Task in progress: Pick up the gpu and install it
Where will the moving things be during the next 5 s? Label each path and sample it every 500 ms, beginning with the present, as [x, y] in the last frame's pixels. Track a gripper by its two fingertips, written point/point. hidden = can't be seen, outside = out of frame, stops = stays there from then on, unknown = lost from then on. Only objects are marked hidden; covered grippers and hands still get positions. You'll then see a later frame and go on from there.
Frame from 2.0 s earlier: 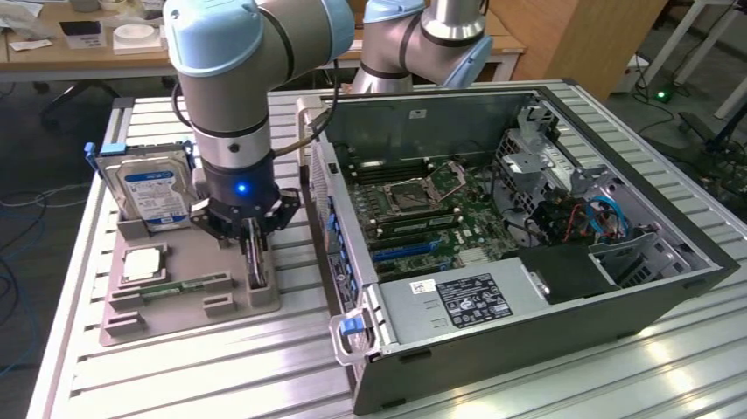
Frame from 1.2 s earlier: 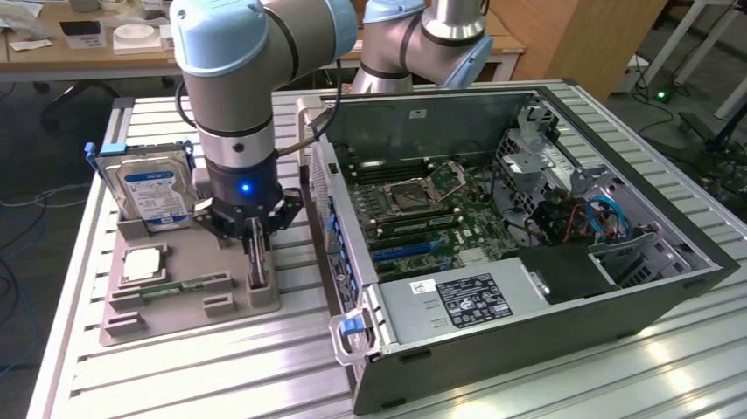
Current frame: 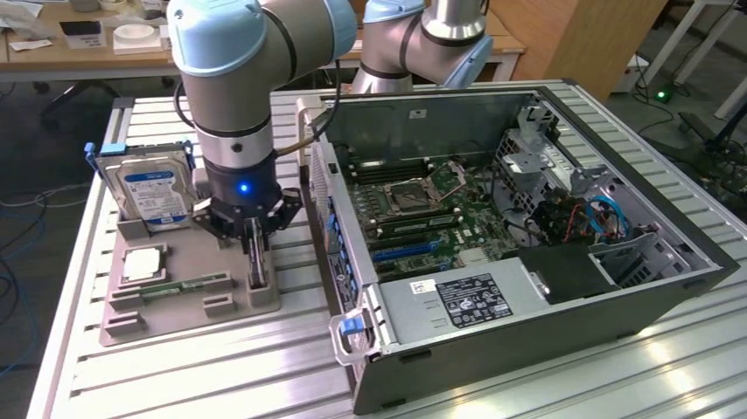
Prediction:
gripper: [265, 247]/[246, 250] [264, 247]/[246, 250] [264, 247]/[246, 250] [264, 247]/[246, 250] [261, 247]/[248, 250] [261, 247]/[248, 250] [261, 247]/[248, 250] [261, 247]/[248, 249] [261, 244]/[247, 246] [260, 238]/[246, 240] [259, 232]/[245, 234]

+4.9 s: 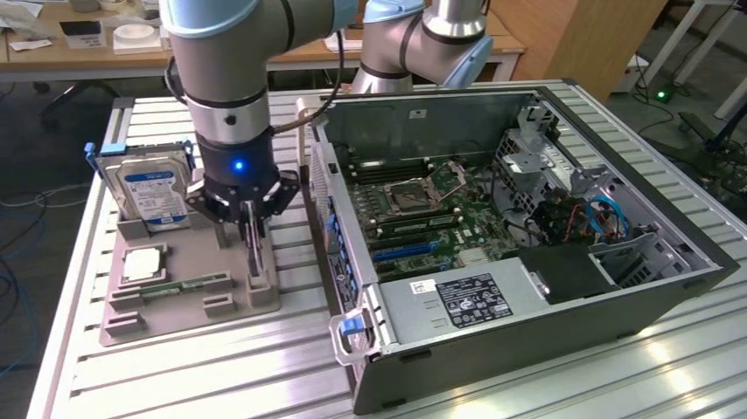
graphics card: [252, 237] [250, 230] [248, 220] [246, 209] [244, 198] [242, 187] [240, 176] [239, 164] [236, 149] [233, 134] [229, 119]
gripper: [259, 234]/[245, 236] [258, 227]/[244, 229] [257, 218]/[242, 220] [255, 209]/[240, 211] [254, 199]/[238, 201] [252, 187]/[236, 189] [250, 175]/[233, 177] [248, 163]/[231, 165] [246, 149]/[228, 151] [244, 138]/[226, 139] [242, 126]/[223, 127]

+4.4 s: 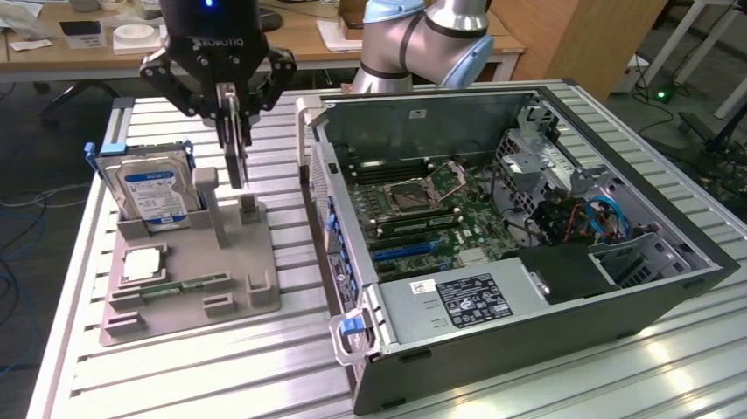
graphics card: [233, 137] [230, 121] [227, 109] [226, 101] [226, 98] [229, 97] [234, 96] [239, 95] [243, 95] [248, 94] [252, 94]
gripper: [244, 140]/[226, 142] [242, 128]/[224, 130] [240, 115]/[221, 117] [239, 106]/[219, 107] [239, 106]/[219, 107] [242, 105]/[222, 107] [246, 105]/[227, 106] [251, 105]/[232, 106] [256, 105]/[236, 106] [259, 104]/[240, 105] [262, 104]/[243, 105]

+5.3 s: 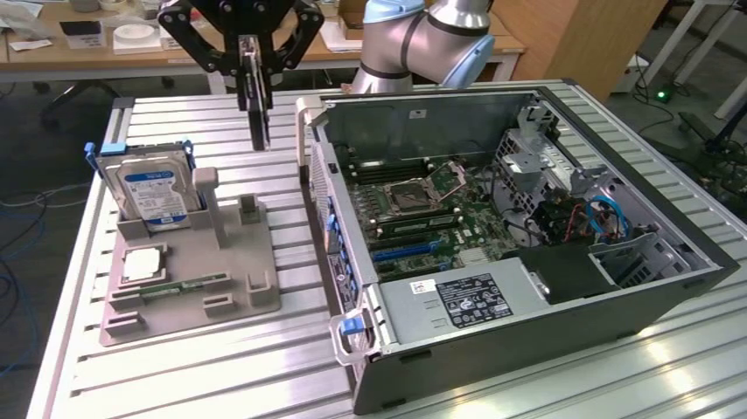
graphics card: [254, 94] [259, 94] [263, 93] [268, 93] [273, 92] [278, 92] [283, 92] [292, 92] [303, 91] [313, 91] [322, 91]
gripper: [264, 104]/[245, 105] [268, 104]/[249, 105] [272, 104]/[253, 105] [277, 103]/[258, 104] [281, 103]/[263, 104] [285, 103]/[267, 104] [290, 103]/[271, 104] [298, 102]/[280, 103] [307, 102]/[289, 103] [316, 101]/[299, 102] [324, 101]/[307, 102]

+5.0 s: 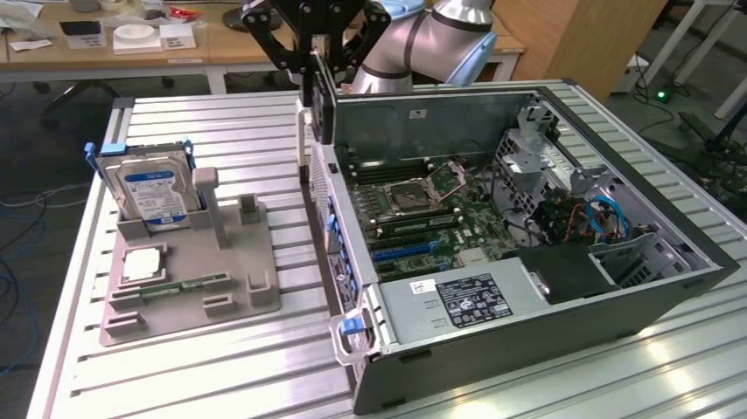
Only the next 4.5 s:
graphics card: [322, 91] [330, 90] [338, 90] [346, 90] [354, 90] [361, 90] [369, 89] [377, 89] [384, 88] [392, 88]
gripper: [324, 101]/[307, 102] [332, 100]/[315, 101] [339, 100]/[322, 101] [346, 99]/[329, 100] [354, 99]/[337, 100] [360, 99]/[344, 100] [367, 98]/[350, 99] [374, 98]/[358, 99] [380, 98]/[364, 99] [387, 97]/[371, 98]

